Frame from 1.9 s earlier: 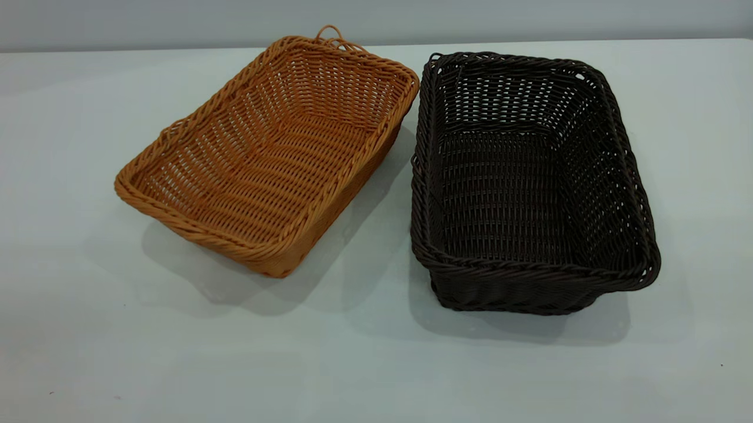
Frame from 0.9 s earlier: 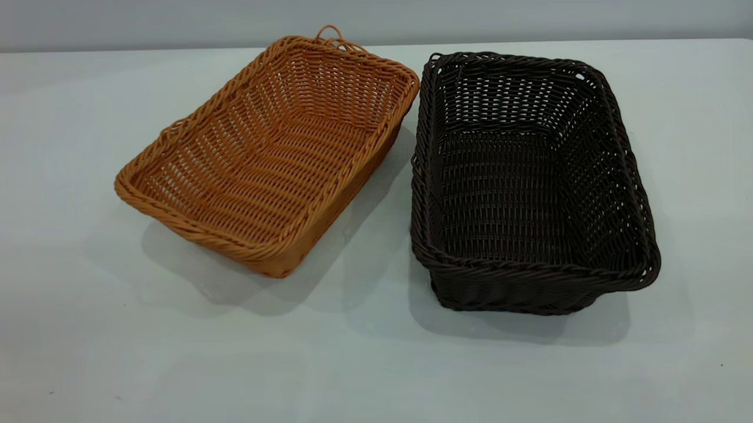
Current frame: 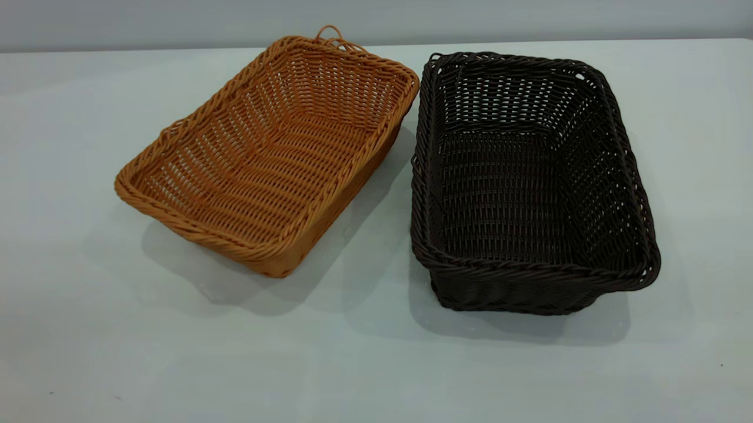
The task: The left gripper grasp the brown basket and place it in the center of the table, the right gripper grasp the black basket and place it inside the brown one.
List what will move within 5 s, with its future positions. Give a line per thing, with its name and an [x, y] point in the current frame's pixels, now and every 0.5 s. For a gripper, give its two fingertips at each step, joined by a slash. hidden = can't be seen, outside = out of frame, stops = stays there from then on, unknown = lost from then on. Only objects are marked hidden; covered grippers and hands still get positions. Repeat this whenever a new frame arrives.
brown wicker basket: [272, 157] [272, 157] [272, 157] [272, 157] [272, 157] [275, 142] [266, 58] [258, 26] [258, 24] [253, 22] [228, 18]
black wicker basket: [528, 183] [528, 183] [528, 183] [528, 183] [528, 183] [528, 183] [528, 183] [528, 183] [528, 183] [520, 172] [505, 156]
robot's left gripper: outside outside outside [125, 0]/[173, 16] [198, 77]/[236, 91] [225, 132]/[237, 137] [211, 3]/[217, 5] outside outside outside outside
robot's right gripper: outside outside outside outside outside outside [701, 28]/outside [542, 165]/[605, 227] [528, 262]/[582, 315] [518, 251]/[565, 300] [567, 222]/[589, 243]

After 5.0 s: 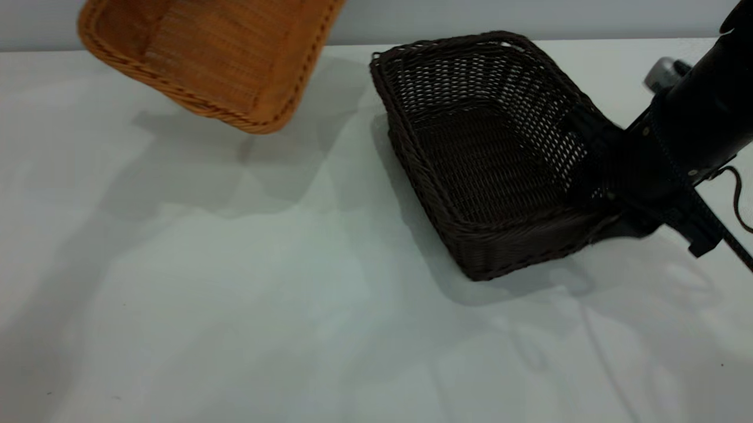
brown wicker basket: [222, 18] [187, 29] [241, 114] [282, 139] [322, 165] [363, 191] [366, 193] [367, 195] stops
black wicker basket: [504, 154] [557, 169] [679, 24] [643, 32] [606, 41] [570, 49] [498, 75] [425, 102] [352, 129] [358, 146] [369, 159]
robot's left gripper: outside outside [238, 38]/[240, 43] [370, 126]/[369, 132] [383, 102]/[386, 136] outside/[285, 11] outside outside outside outside outside
robot's right gripper: [574, 220]/[592, 237] [688, 192]/[694, 197] outside outside outside [731, 8]/[736, 14] [533, 88]/[539, 92] [483, 115]/[489, 119] [494, 126]/[500, 129] [514, 133]/[521, 136] [499, 107]/[546, 121]

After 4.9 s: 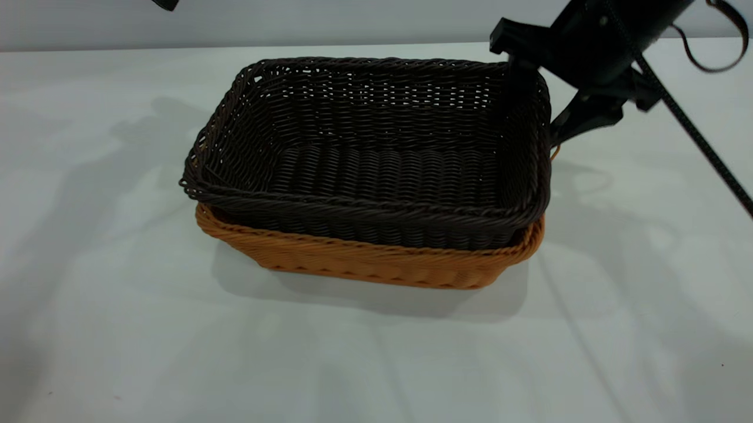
robot's right gripper: [500, 124]/[540, 137] outside outside stops

